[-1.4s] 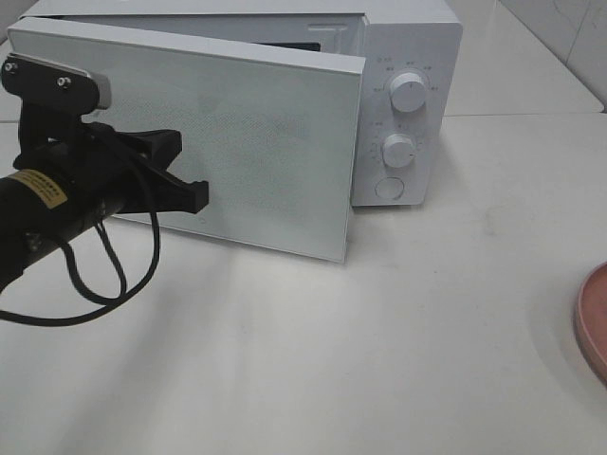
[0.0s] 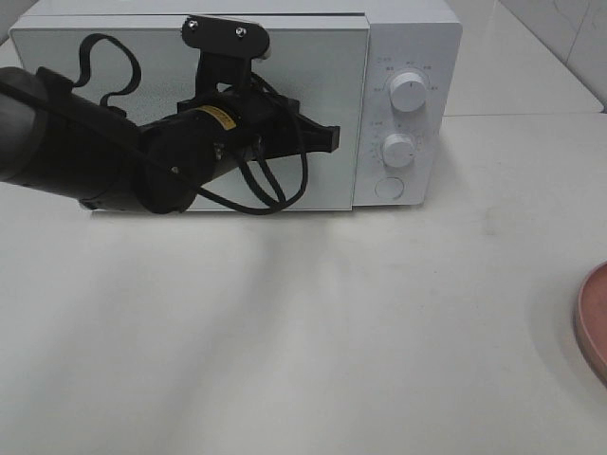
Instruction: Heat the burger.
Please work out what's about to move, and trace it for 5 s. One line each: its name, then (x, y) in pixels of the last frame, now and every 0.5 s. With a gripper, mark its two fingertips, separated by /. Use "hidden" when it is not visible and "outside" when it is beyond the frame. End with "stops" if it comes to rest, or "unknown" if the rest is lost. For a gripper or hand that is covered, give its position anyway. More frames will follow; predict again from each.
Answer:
black robot gripper: (297, 106)/(256, 106) (316, 106)/(277, 104) (303, 112)/(267, 110) (237, 152)/(180, 151) (171, 193)/(92, 191) (105, 233)/(4, 232) outside outside outside outside outside

